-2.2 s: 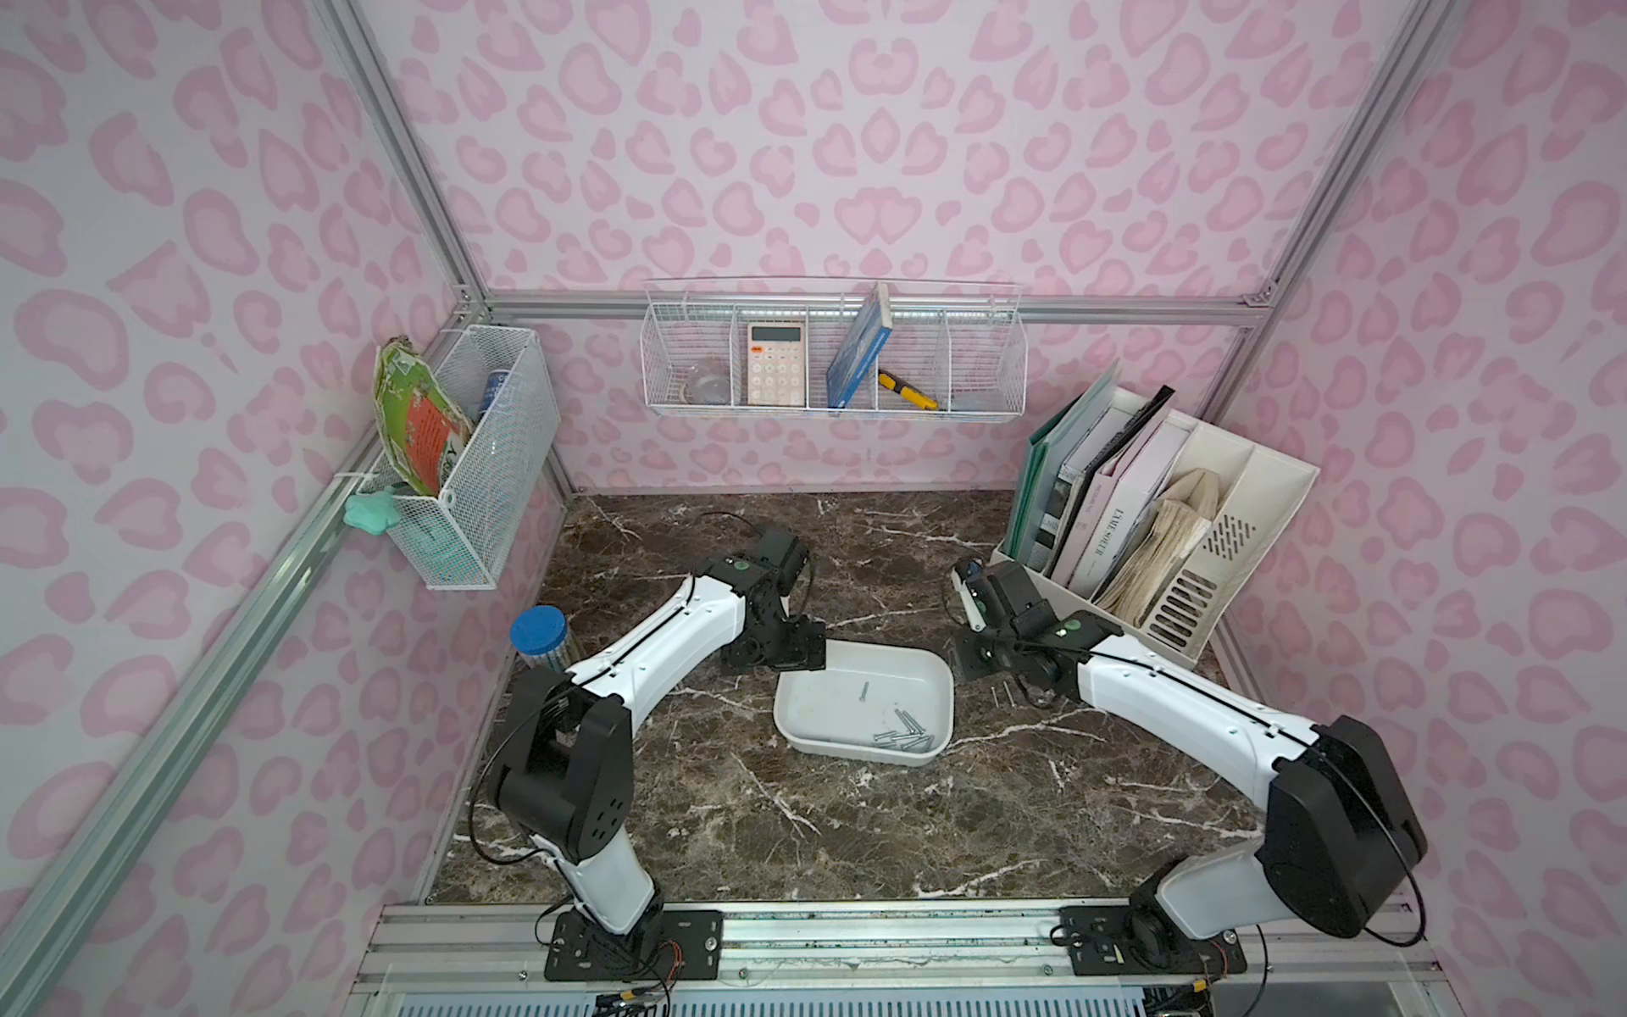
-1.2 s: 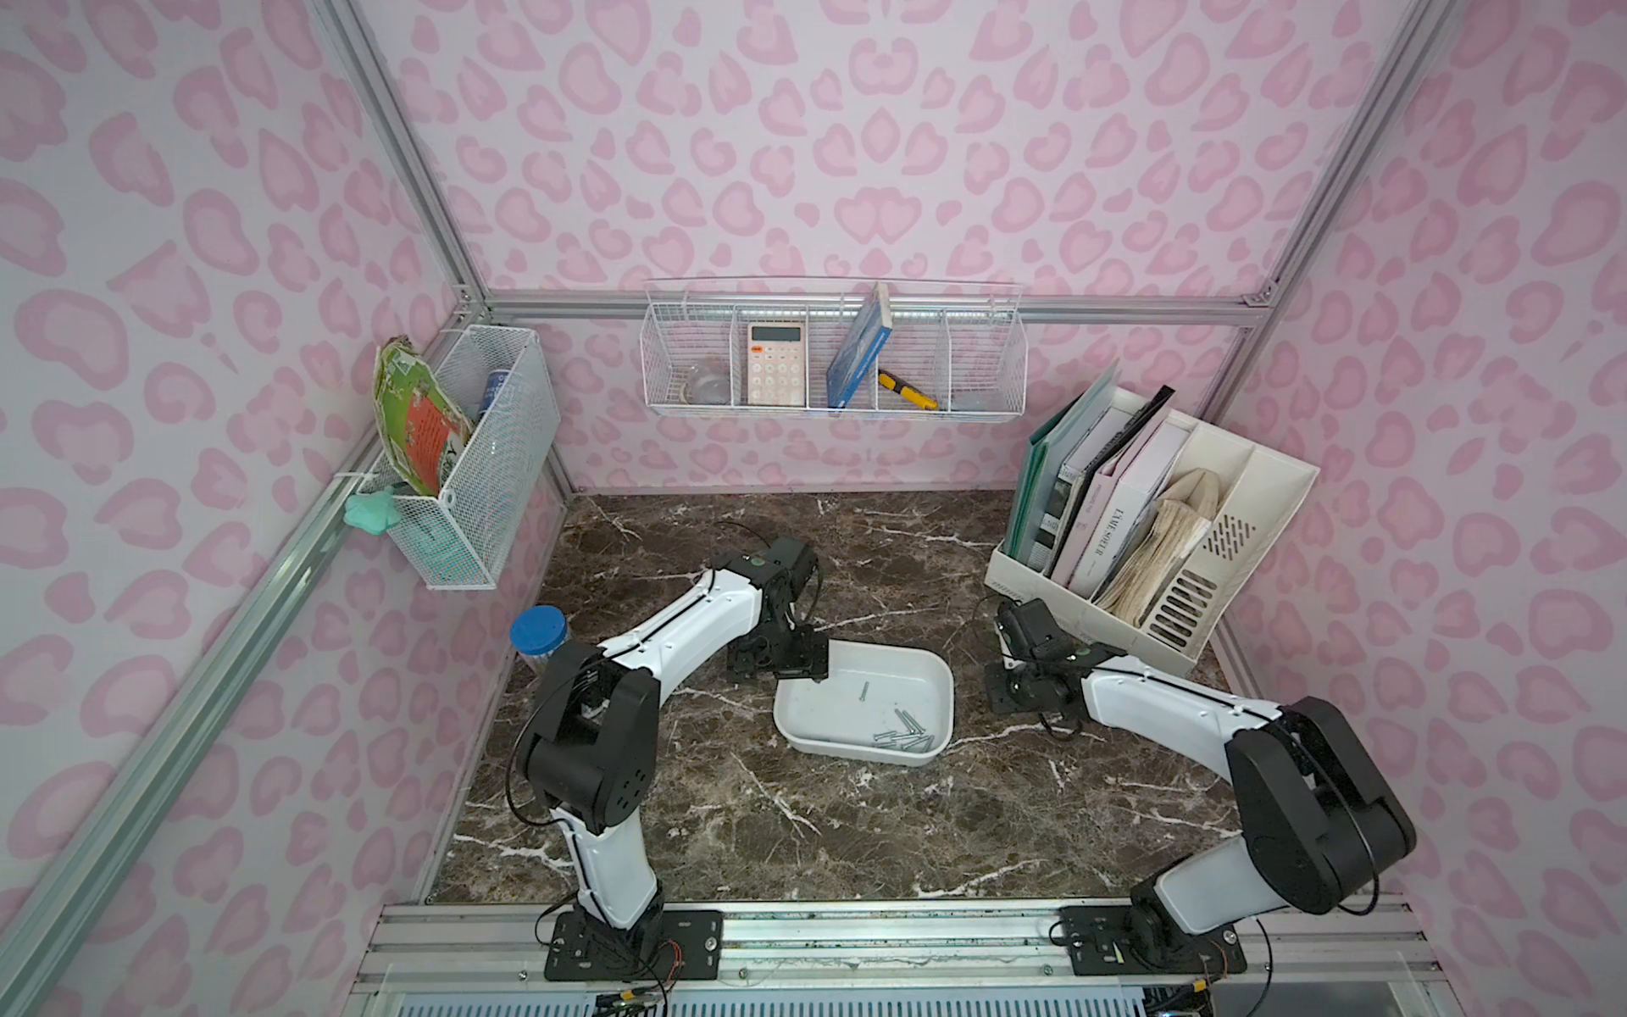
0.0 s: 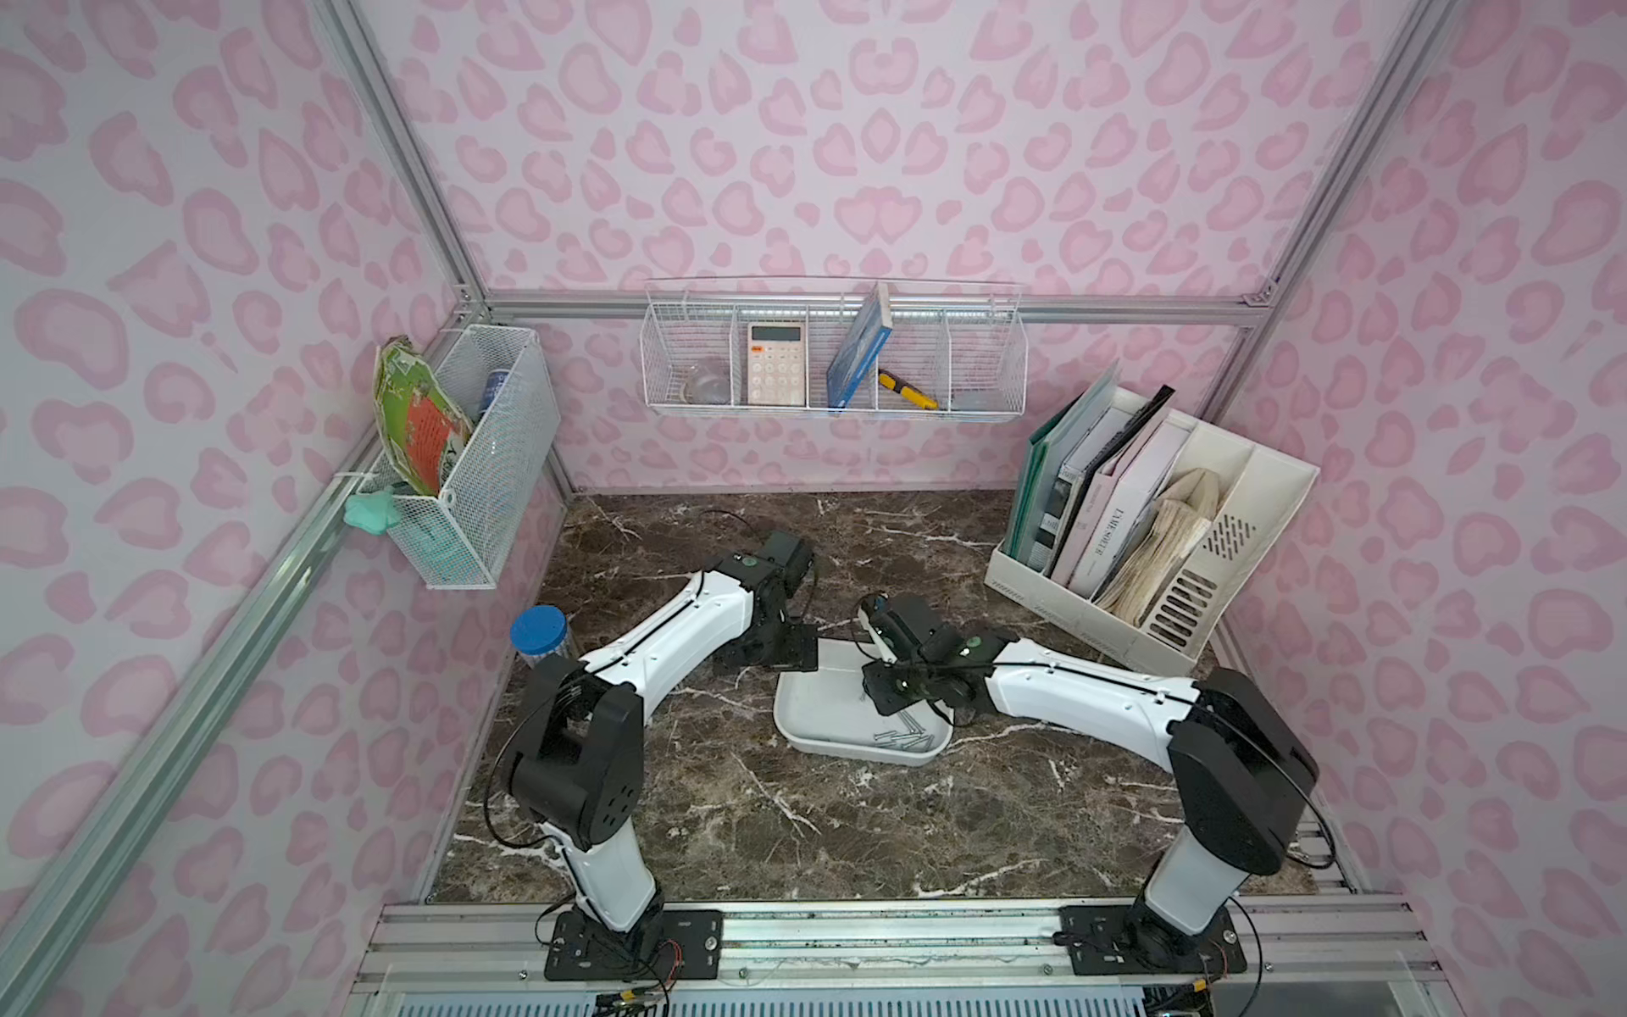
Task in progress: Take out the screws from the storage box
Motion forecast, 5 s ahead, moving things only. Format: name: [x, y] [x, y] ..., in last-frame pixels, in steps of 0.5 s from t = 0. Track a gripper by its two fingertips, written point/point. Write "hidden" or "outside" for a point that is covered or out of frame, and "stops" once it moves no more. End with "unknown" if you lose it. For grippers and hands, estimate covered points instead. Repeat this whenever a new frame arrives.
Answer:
robot's right gripper: [866, 685]/[892, 674] [856, 704]/[877, 697] [850, 693]/[868, 687] [867, 680]/[869, 680] [878, 680]/[880, 680] [870, 687]/[884, 681] [874, 693]/[884, 689] [875, 697]/[884, 692] [887, 694]/[888, 693] [890, 673]/[891, 673] [948, 651]/[949, 650]

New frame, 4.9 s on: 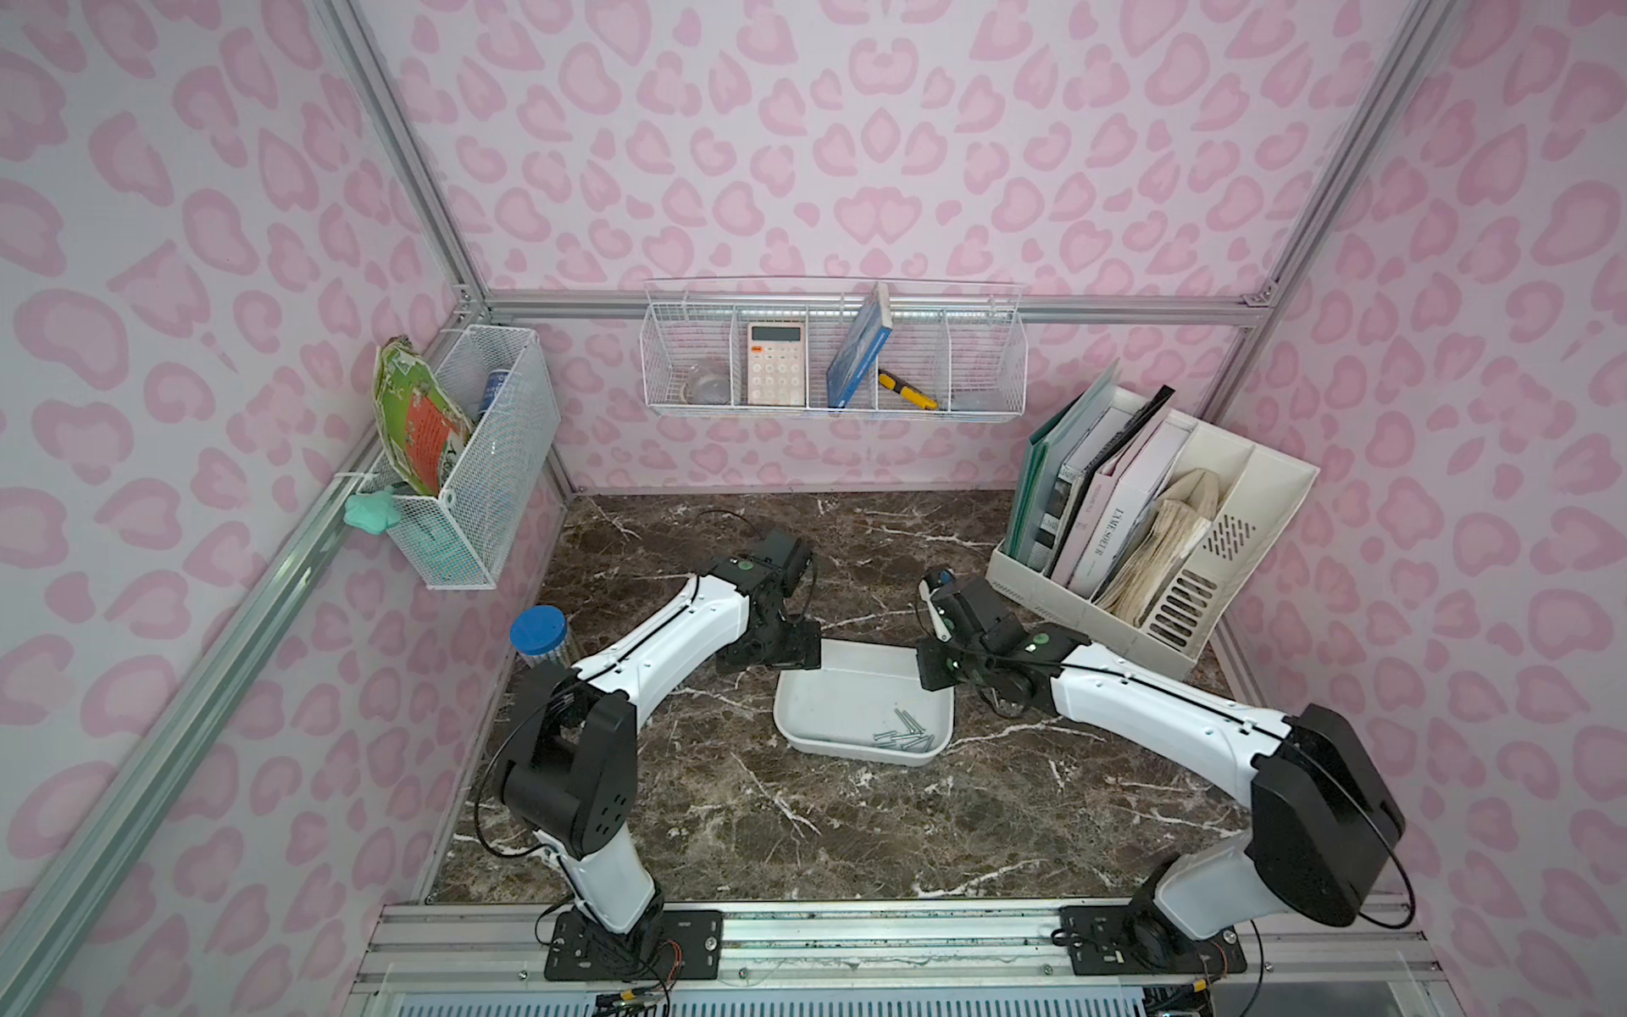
small metal screw: [908, 722] [908, 722] [908, 722] [908, 722] [908, 722] [908, 722] [908, 722] [912, 734] [908, 711] [899, 691] [891, 674]
small metal screw: [910, 742] [910, 742] [910, 742] [910, 742] [910, 742] [910, 742] [910, 742] [915, 747] [910, 717] [904, 696] [896, 679]
robot's left gripper: [751, 663]/[812, 659] [754, 672]/[813, 668] [757, 674]/[816, 669] [756, 673]/[815, 669] [752, 665]/[812, 660] [743, 659]/[804, 656] [736, 654]/[798, 651] [724, 643]/[787, 641] [708, 636]/[773, 633] [715, 642]/[779, 640] [720, 646]/[784, 644]
robot's right gripper: [925, 651]/[926, 651] [995, 686]/[997, 686] [987, 705]/[989, 705] [978, 701]/[992, 700] [948, 661]/[978, 656] [933, 678]/[958, 671] [926, 686]/[937, 683] [925, 692]/[930, 691] [922, 707]/[926, 708] [919, 689]/[923, 689] [910, 667]/[916, 666]

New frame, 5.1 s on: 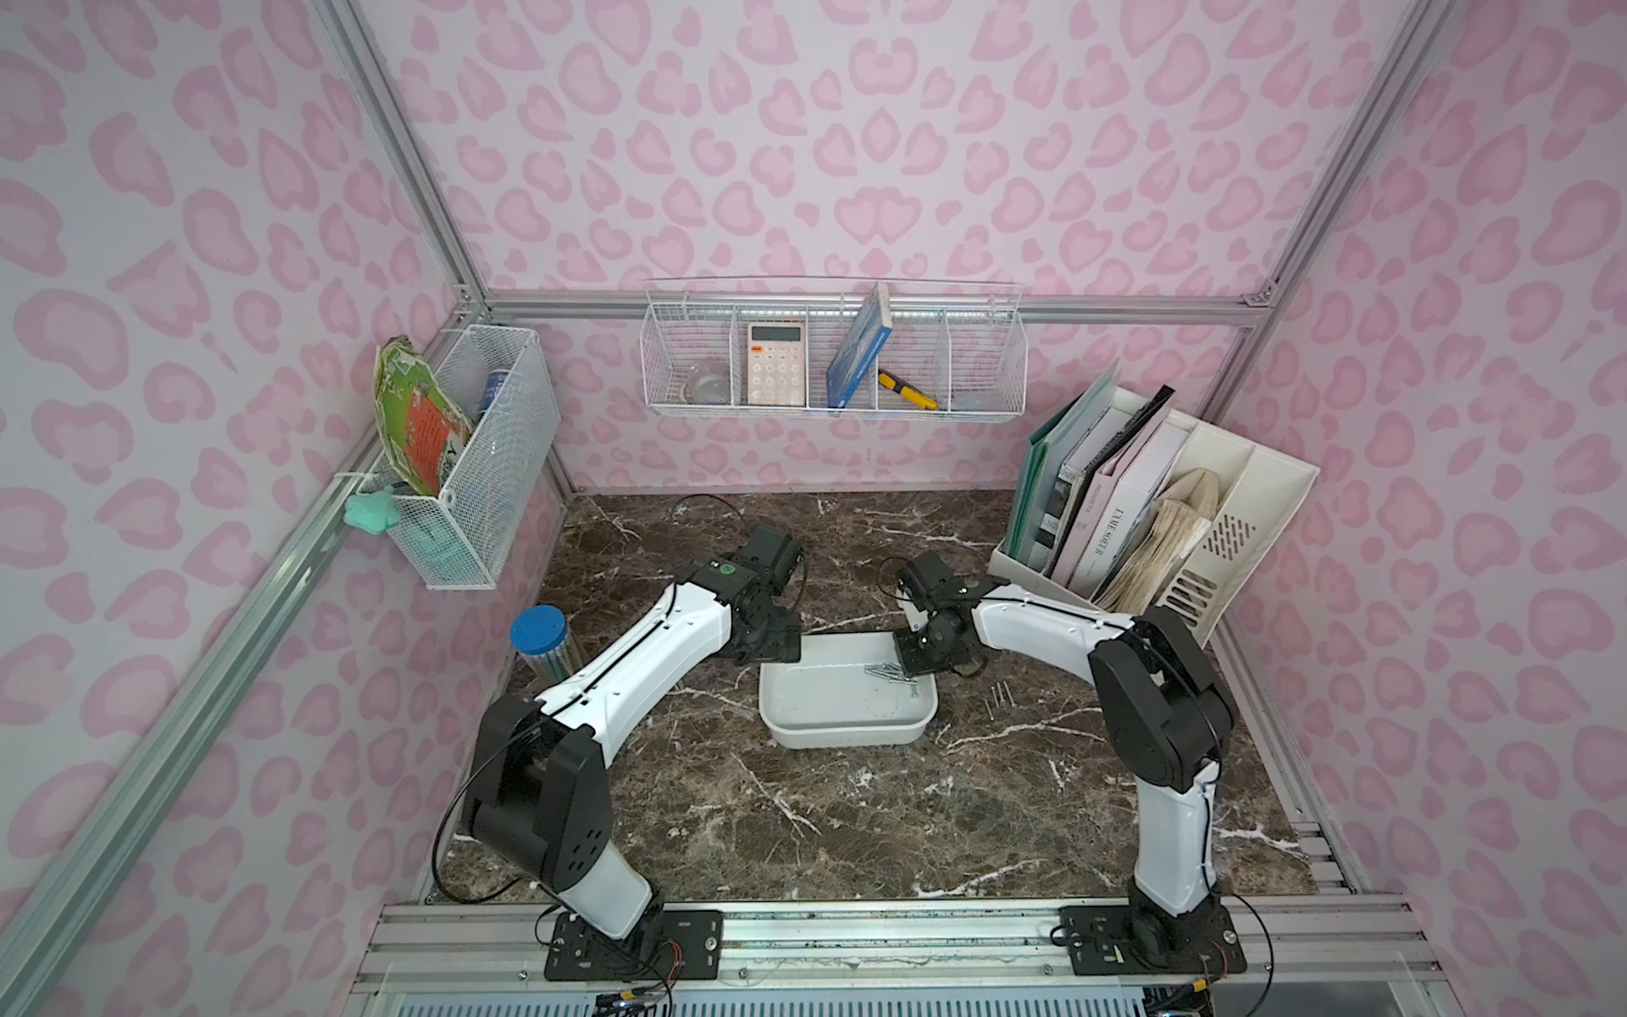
robot's right gripper: [907, 664]/[917, 663] [905, 643]/[920, 640] [897, 637]/[907, 632] [887, 659]/[901, 650] [881, 659]/[897, 645] [886, 661]/[900, 649] [888, 670]/[897, 661] [891, 666]/[895, 663] [887, 661]/[891, 658] [914, 650]/[918, 648] [971, 641]/[976, 641]

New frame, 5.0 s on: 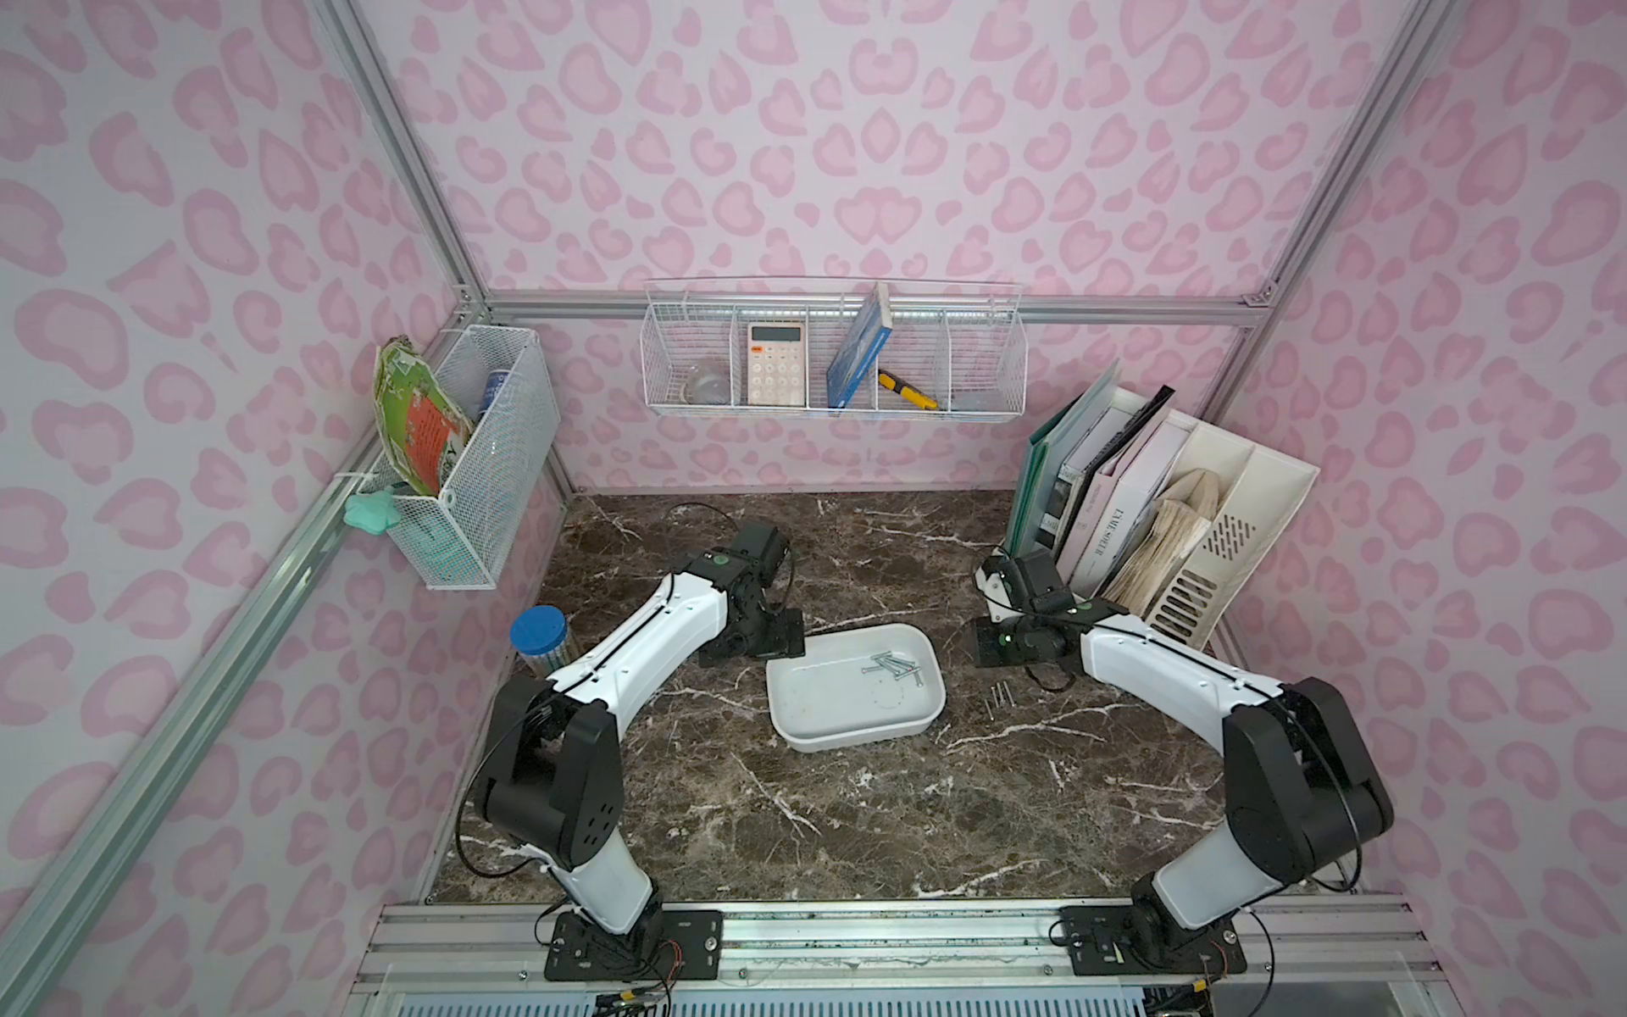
robot's right gripper: [973, 644]/[977, 644] [983, 663]/[987, 662] [975, 669]/[983, 667] [972, 657]/[986, 653] [899, 638]/[916, 630] [886, 666]/[895, 660] stops

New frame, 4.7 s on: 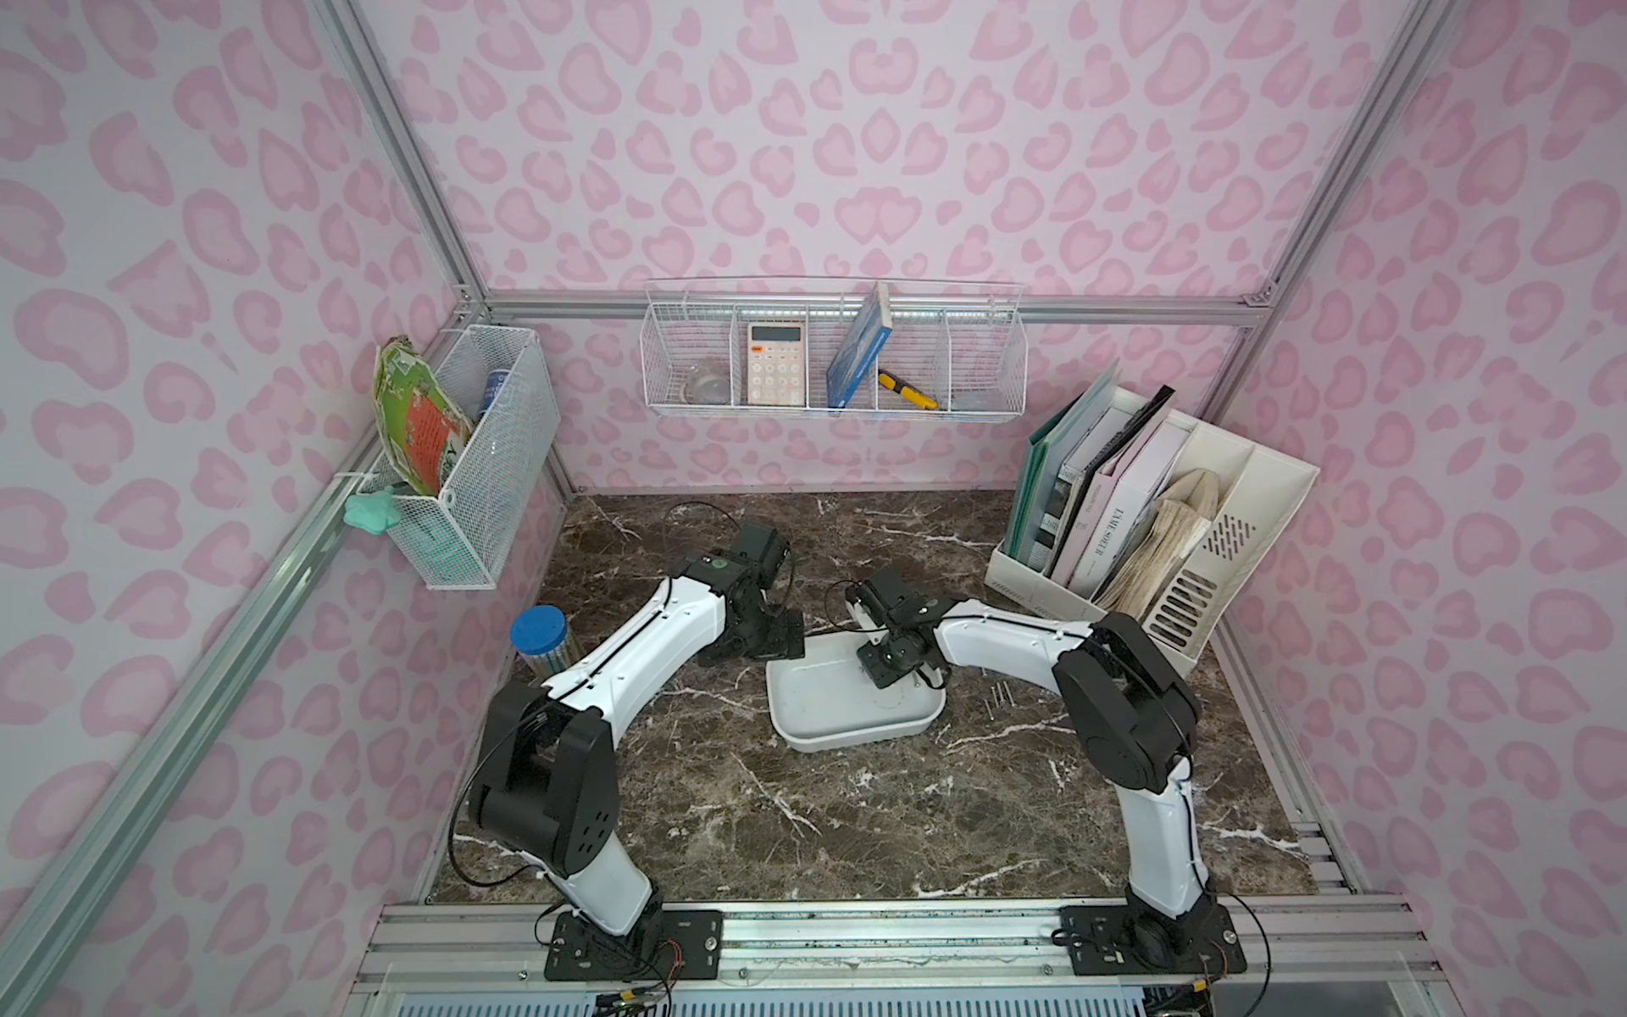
robot's right gripper: [880, 667]/[886, 663] [883, 657]/[884, 656] [903, 633]/[905, 632] [980, 626]/[982, 626] [997, 649]/[1000, 649] [986, 620]/[1003, 619] [880, 642]/[892, 637] [892, 668]/[902, 663] stops

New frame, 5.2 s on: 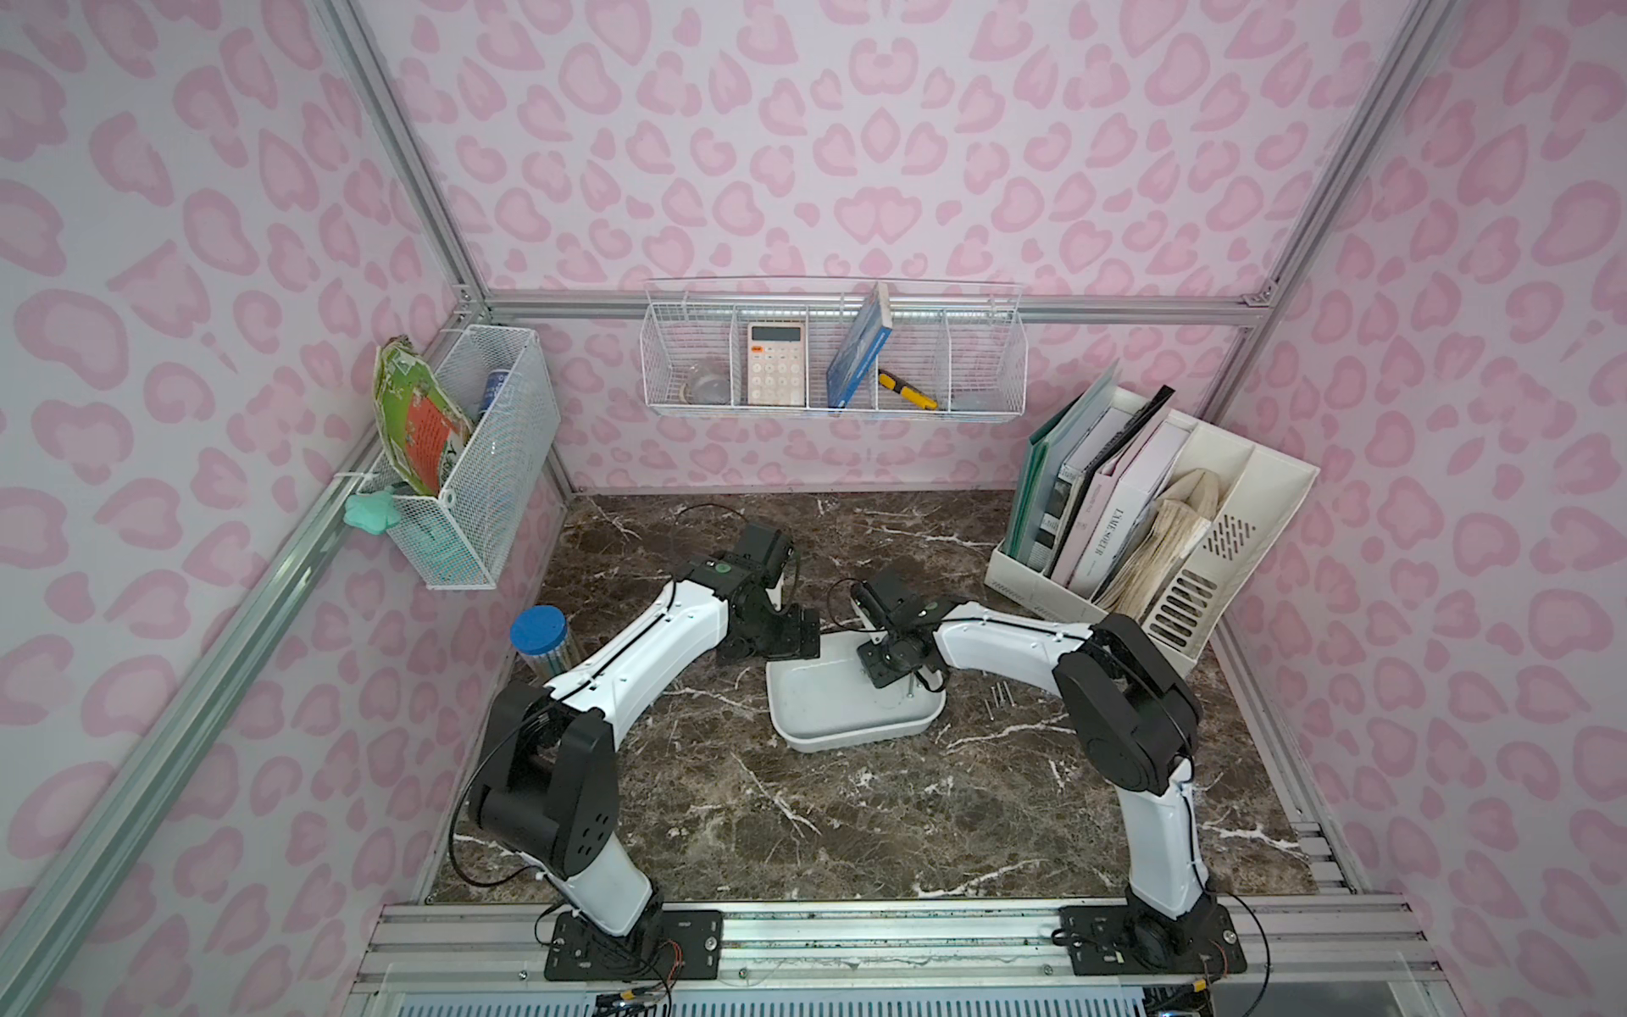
robot's right gripper: [883, 665]/[886, 663] [880, 647]/[882, 646] [937, 620]/[939, 620] [1005, 626]/[1007, 626] [999, 649]/[1001, 649] [990, 650]/[1003, 650] [940, 606]/[954, 604] [889, 665]/[903, 658] [896, 676]/[909, 668] [898, 668]/[908, 663] [893, 664]/[896, 663]

